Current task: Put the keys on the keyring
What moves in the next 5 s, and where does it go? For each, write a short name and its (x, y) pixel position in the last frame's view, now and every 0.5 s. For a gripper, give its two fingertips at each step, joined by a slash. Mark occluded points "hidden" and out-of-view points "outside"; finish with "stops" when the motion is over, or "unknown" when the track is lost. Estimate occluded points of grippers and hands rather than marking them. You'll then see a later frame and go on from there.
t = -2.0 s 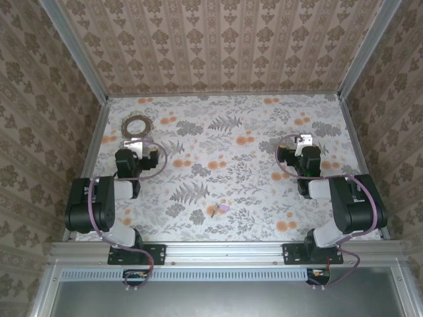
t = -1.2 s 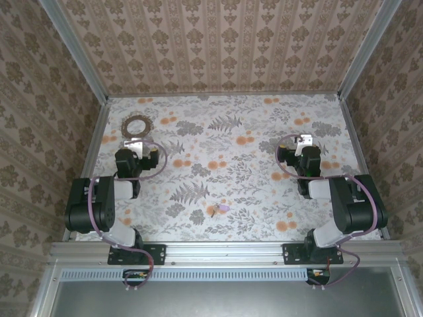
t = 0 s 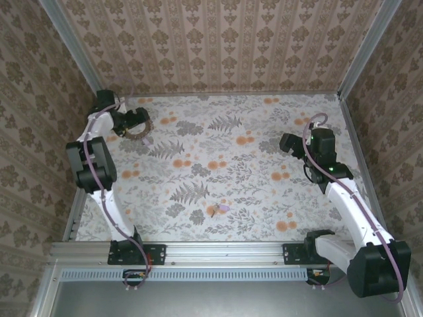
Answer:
large metal keyring disc: (137, 127) (137, 127) (137, 127) (139, 129) (169, 146) (212, 168) (224, 174) stops
robot's left gripper: (130, 128)/(147, 119) (146, 140)/(164, 134) (141, 124)/(160, 119) (142, 131)/(160, 125) (175, 147)/(193, 142) (231, 168)/(250, 166) (178, 124)/(196, 122) (164, 146)/(183, 145) (158, 145)/(179, 145) stops
robot's right gripper: (286, 138)/(309, 146) (288, 140)/(311, 147) (285, 138)/(307, 146) (284, 136)/(305, 143) (285, 133)/(306, 141) (290, 143)/(310, 153) (259, 167)/(263, 168) (237, 187)/(243, 186) (244, 171)/(250, 172) (232, 157)/(238, 158) (230, 155)/(234, 155)

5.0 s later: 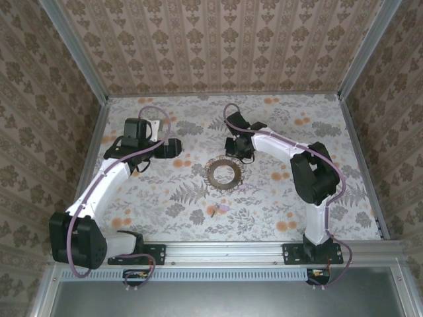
robot's right gripper: (230, 155)/(234, 155) (232, 153)/(234, 153) (228, 156)/(231, 156) (228, 160)/(232, 160) (224, 162)/(229, 162) (227, 165)/(231, 165) (225, 164)/(229, 164) (227, 165)/(231, 165) (228, 161)/(233, 161) (224, 158)/(228, 158) (227, 160)/(230, 159)

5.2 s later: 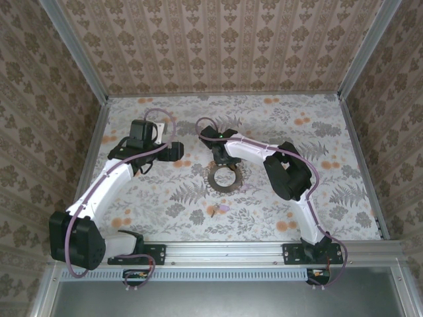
large metal keyring disc: (225, 177) (226, 177) (226, 175) (226, 173) (226, 171) (222, 174) (216, 179) (210, 183) (213, 177) (214, 179) (214, 180)
robot's left gripper: (157, 148)/(180, 149) (157, 148)/(180, 149) (158, 148)/(180, 150) (158, 148)/(180, 150) (159, 145)/(181, 148) (175, 130)/(190, 143) (203, 150)/(206, 163) (207, 159)/(207, 163) (207, 166)/(207, 171) stops
robot's right gripper: (229, 160)/(232, 159) (231, 159)/(233, 159) (236, 160)/(238, 159) (237, 161)/(239, 161) (235, 156)/(235, 156) (224, 148)/(224, 148) (214, 159)/(214, 158) (212, 162)/(212, 162) (211, 163)/(211, 162) (211, 164)/(211, 163) (209, 167)/(209, 166)

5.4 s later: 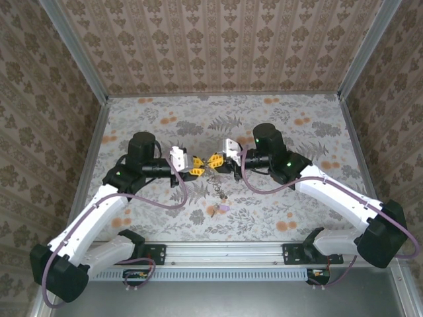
large metal keyring disc: (215, 182) (211, 172) (202, 173) (202, 176) (207, 175) (205, 179) (204, 175) (204, 178) (205, 180) stops
robot's left gripper: (204, 167)/(204, 171) (204, 169)/(205, 179) (187, 158)/(191, 169) (191, 147)/(193, 155) (201, 158)/(201, 158) (199, 159)/(200, 166) (199, 160)/(200, 168) (202, 163)/(203, 168) (203, 165)/(203, 165) (203, 170)/(203, 170) (204, 169)/(204, 169)

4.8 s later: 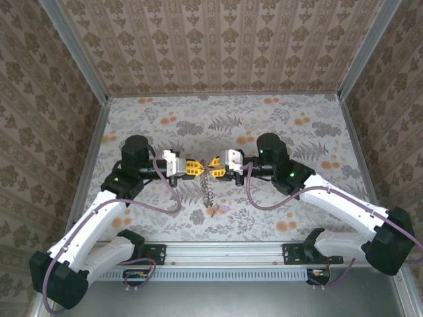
robot's right gripper: (209, 172)/(209, 166) (207, 170)/(207, 166) (209, 170)/(209, 169) (211, 169)/(211, 169) (211, 169)/(211, 168) (215, 171)/(215, 164) (213, 170)/(213, 164) (212, 170)/(212, 165) (211, 169)/(211, 168) (206, 174)/(206, 173) (207, 180)/(207, 180)

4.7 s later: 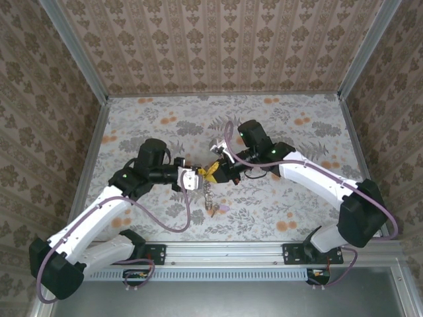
large metal keyring disc: (208, 187) (200, 186) (212, 186) (215, 185) stops
robot's left gripper: (206, 175)/(206, 175) (206, 176)/(206, 176) (207, 173)/(207, 173) (209, 173)/(209, 173) (212, 170)/(212, 170) (213, 171)/(213, 171) (213, 171)/(213, 171) (209, 165)/(210, 173) (209, 166)/(209, 174) (209, 169)/(209, 174) (212, 171)/(212, 172)
robot's right gripper: (206, 179)/(206, 178) (207, 180)/(207, 179) (218, 175)/(218, 171) (216, 180)/(217, 173) (215, 174)/(215, 169) (215, 174)/(216, 169) (216, 172)/(216, 171) (221, 173)/(221, 172) (218, 169)/(218, 168) (216, 171)/(216, 170) (214, 171)/(214, 170)

